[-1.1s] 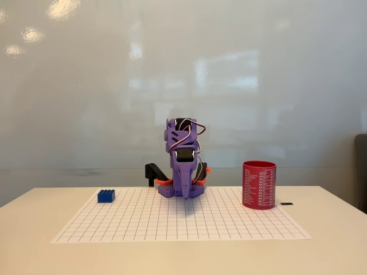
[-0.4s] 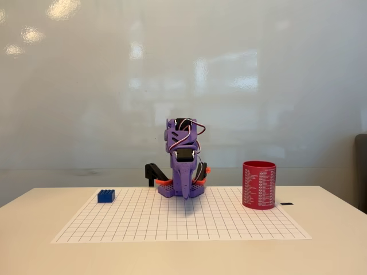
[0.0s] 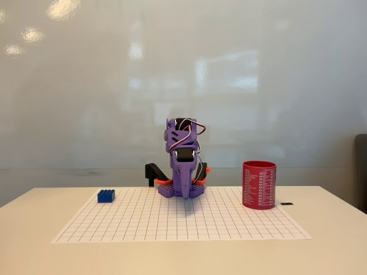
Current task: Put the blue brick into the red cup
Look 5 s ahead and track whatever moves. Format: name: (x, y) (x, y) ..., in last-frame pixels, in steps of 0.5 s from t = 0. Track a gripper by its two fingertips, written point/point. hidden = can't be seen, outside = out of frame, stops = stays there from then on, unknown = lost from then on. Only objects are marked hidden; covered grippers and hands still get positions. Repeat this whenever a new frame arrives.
blue brick: (106, 196) (106, 196) (106, 196) (106, 196) (106, 196) (106, 196) (105, 191) (101, 178) (97, 165) (153, 153) (224, 147)
gripper: (187, 201)/(187, 201) (165, 174)/(165, 174) (108, 180)/(108, 180) (114, 176)/(114, 176) (120, 188)/(120, 188) (118, 189)/(84, 183) (120, 198)/(87, 193) (118, 201)/(107, 199) (85, 167)/(74, 162) (155, 165)/(146, 162) (245, 151)/(252, 147)

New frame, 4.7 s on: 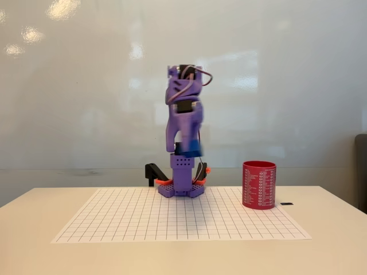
blue brick: (191, 149) (247, 146) (260, 149) hidden hidden hidden hidden hidden hidden hidden hidden
gripper: (194, 159)/(191, 155) (256, 150)/(265, 147) (259, 157)/(270, 154) (258, 152)/(295, 140) (260, 157)/(273, 153) (263, 158)/(263, 158) (207, 192)/(207, 192) (161, 146)/(161, 146) (187, 146)/(187, 146) (195, 199)/(195, 199) (193, 202)/(193, 202)

